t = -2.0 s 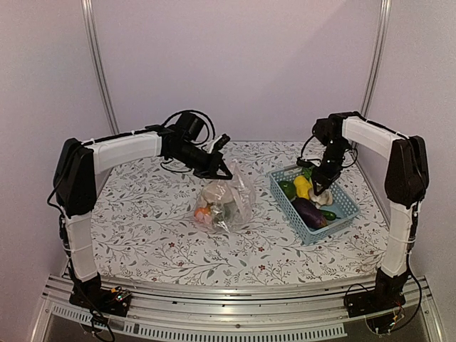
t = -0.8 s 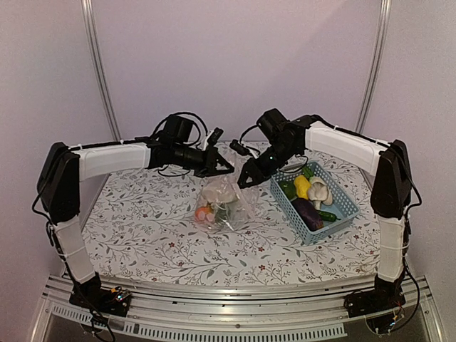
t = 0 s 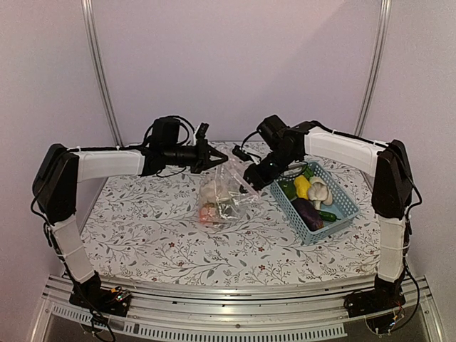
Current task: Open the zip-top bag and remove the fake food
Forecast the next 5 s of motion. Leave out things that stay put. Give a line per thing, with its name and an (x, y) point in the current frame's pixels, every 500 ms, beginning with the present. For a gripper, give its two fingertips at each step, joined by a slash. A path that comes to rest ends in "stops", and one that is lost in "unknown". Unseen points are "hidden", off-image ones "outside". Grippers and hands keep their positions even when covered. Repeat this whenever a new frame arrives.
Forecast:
clear zip-top bag: (226, 193) (222, 192) (216, 187) (216, 187) (217, 189) (216, 188) (217, 192) (218, 196) (217, 197) (215, 197) (231, 200)
white toy cauliflower: (217, 193) (215, 192) (212, 188) (212, 188) (213, 190) (212, 190) (214, 191) (214, 193) (214, 195) (213, 197) (225, 199)
orange and green toy mango: (213, 212) (211, 211) (204, 206) (203, 206) (203, 205) (204, 205) (206, 207) (208, 210) (211, 211) (213, 213) (230, 217)
robot's left gripper: (226, 158)/(226, 158) (225, 154)/(225, 154) (219, 145)/(219, 145) (217, 145)/(220, 142) (175, 151)/(188, 147) (184, 193)/(194, 188) (196, 199)/(204, 195) (197, 204)/(203, 200) (202, 207)/(206, 204) (204, 207)/(205, 206) (207, 206)/(207, 206)
robot's right gripper: (242, 191)/(247, 189) (235, 192)/(238, 190) (235, 191)/(237, 191) (232, 196)/(234, 195) (238, 208)/(239, 207) (233, 197)/(235, 195) (222, 196)/(225, 194) (218, 202)/(221, 200) (216, 208)/(222, 205) (210, 202)/(217, 200) (221, 207)/(228, 204)

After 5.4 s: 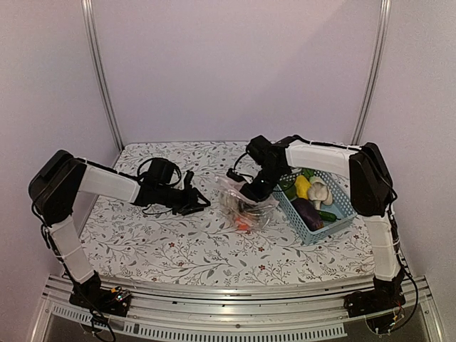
clear zip-top bag: (246, 204) (256, 200) (259, 197) (252, 188) (236, 175) (220, 195) (221, 195) (218, 192) (204, 176) (190, 162) (198, 186)
white toy cauliflower: (237, 202) (242, 200) (243, 198) (239, 194) (229, 193) (212, 221) (212, 221) (211, 220) (196, 201) (174, 175) (183, 195)
orange and green toy mango: (244, 221) (247, 222) (247, 222) (249, 206) (249, 184) (236, 217) (236, 217) (235, 215) (221, 196) (198, 173) (205, 191)
robot's left gripper: (204, 208)/(210, 204) (205, 173)/(214, 166) (212, 151)/(224, 147) (205, 159)/(218, 157) (167, 133)/(182, 134) (177, 151)/(191, 151) (200, 148)/(216, 150) (217, 155)/(224, 157) (191, 130)/(191, 130) (211, 165)/(211, 165) (225, 163)/(225, 163)
robot's right gripper: (242, 211)/(249, 207) (251, 193)/(258, 187) (268, 171)/(277, 159) (276, 177)/(276, 177) (223, 138)/(223, 138) (220, 153)/(222, 149) (231, 147)/(236, 135) (254, 150)/(260, 138) (254, 146)/(260, 134) (253, 160)/(258, 149) (235, 173)/(238, 169)

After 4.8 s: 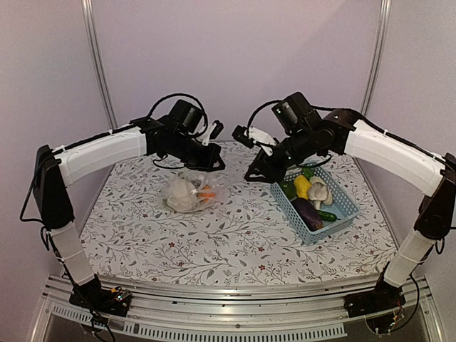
white toy cauliflower: (182, 194) (185, 195) (187, 196) (186, 195) (185, 195) (184, 196) (182, 195) (181, 196) (183, 196) (188, 194) (192, 196)
robot's left gripper: (224, 168)/(224, 168) (221, 155)/(221, 155) (208, 150)/(208, 150) (209, 147)/(209, 147) (170, 137)/(185, 132) (163, 184)/(178, 179) (168, 185)/(179, 181) (171, 185)/(180, 181) (172, 185)/(181, 181) (176, 186)/(183, 182) (183, 184)/(183, 184)
robot's right gripper: (246, 178)/(250, 172) (217, 169)/(220, 167) (219, 182)/(222, 181) (218, 197)/(219, 196) (221, 201)/(224, 198) (209, 190)/(213, 187) (199, 196)/(203, 193) (186, 187)/(189, 185) (192, 191)/(200, 187) (195, 194)/(207, 186) (189, 193)/(203, 186)

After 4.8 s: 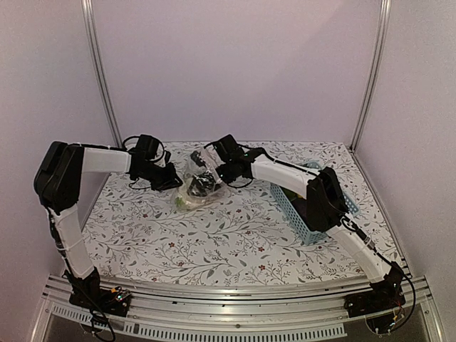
clear zip-top bag: (199, 181) (204, 184) (208, 186) (212, 184) (217, 180) (220, 176) (211, 200) (182, 231) stops
white toy cauliflower: (190, 194) (197, 198) (203, 202) (210, 195) (216, 184) (221, 174) (204, 200) (180, 226) (180, 227) (178, 227) (176, 229)
orange and green toy mango: (207, 194) (212, 196) (216, 198) (218, 200) (220, 202) (220, 198) (212, 208) (204, 218) (204, 219) (202, 217) (191, 214)
robot's left gripper: (180, 185)/(182, 184) (184, 184)/(184, 184) (180, 191)/(180, 191) (182, 196)/(182, 196) (182, 193)/(182, 193) (179, 188)/(179, 188) (177, 191)/(177, 191) (166, 188)/(173, 185) (156, 168)/(167, 164) (147, 184)/(158, 180) (149, 189)/(161, 189)
robot's right gripper: (189, 194)/(203, 186) (197, 193)/(201, 191) (208, 198)/(212, 195) (215, 194)/(218, 191) (224, 178)/(228, 175) (230, 169)/(234, 167) (233, 171)/(235, 170) (239, 185)/(241, 179) (223, 248)/(222, 234) (209, 234)/(215, 228) (212, 184)/(219, 182)

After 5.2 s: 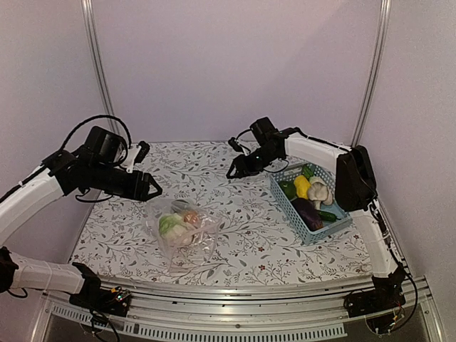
clear zip-top bag: (182, 232) (181, 232) (181, 232) (186, 235) (190, 237) (189, 233) (185, 230) (195, 228) (202, 226) (211, 209) (221, 210)
white toy cauliflower: (176, 229) (176, 229) (176, 229) (180, 232) (184, 234) (181, 231) (178, 228) (194, 226) (212, 223) (220, 190) (228, 183)
orange and green toy mango: (186, 213) (186, 213) (186, 213) (189, 216) (192, 218) hidden hidden hidden hidden (203, 212) (212, 219)
robot's left gripper: (147, 190)/(161, 191) (152, 183)/(167, 183) (154, 195)/(168, 193) (162, 208)/(175, 207) (172, 214)/(176, 213) (176, 215)/(176, 215) (177, 215)/(177, 215) (176, 216)/(176, 216) (171, 203)/(171, 203) (171, 209)/(177, 208) (193, 156)/(205, 157)
robot's right gripper: (226, 178)/(234, 176) (240, 224)/(239, 214) (206, 262)/(205, 252) (196, 245)/(196, 232) (197, 247)/(197, 233) (189, 247)/(191, 226) (180, 242)/(184, 220) (197, 239)/(198, 225) (219, 234)/(217, 220) (229, 200)/(230, 189) (237, 197)/(238, 186)

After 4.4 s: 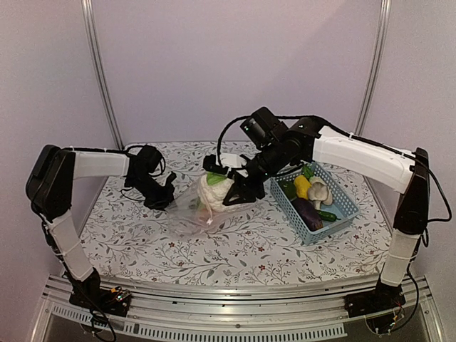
clear zip-top bag: (209, 209) (220, 209) (230, 210) (231, 210) (231, 208) (234, 198) (221, 194) (214, 191) (215, 192) stops
white toy cauliflower: (219, 191) (227, 184) (234, 178) (236, 175) (239, 169) (248, 153) (298, 145) (328, 173) (332, 195) (334, 200) (339, 200)
orange and green toy mango: (202, 211) (211, 218) (220, 225) (223, 223) (226, 219) (232, 210) (214, 210) (205, 208) (206, 210) stops
robot's left gripper: (174, 210)/(176, 210) (187, 156)/(199, 156) (202, 172)/(215, 173) (212, 186)/(228, 187) (219, 185)/(225, 185) (211, 185)/(211, 185) (199, 177)/(199, 177) (196, 173)/(196, 173) (195, 175)/(195, 175) (196, 175)/(196, 175) (202, 176)/(202, 176)
robot's right gripper: (225, 203)/(225, 190) (237, 197)/(238, 186) (239, 189)/(242, 179) (239, 186)/(242, 177) (239, 185)/(243, 175) (249, 166)/(251, 160) (288, 129)/(291, 127) (328, 176)/(333, 175) (330, 197)/(336, 197) (329, 189)/(346, 187) (337, 169)/(354, 162)

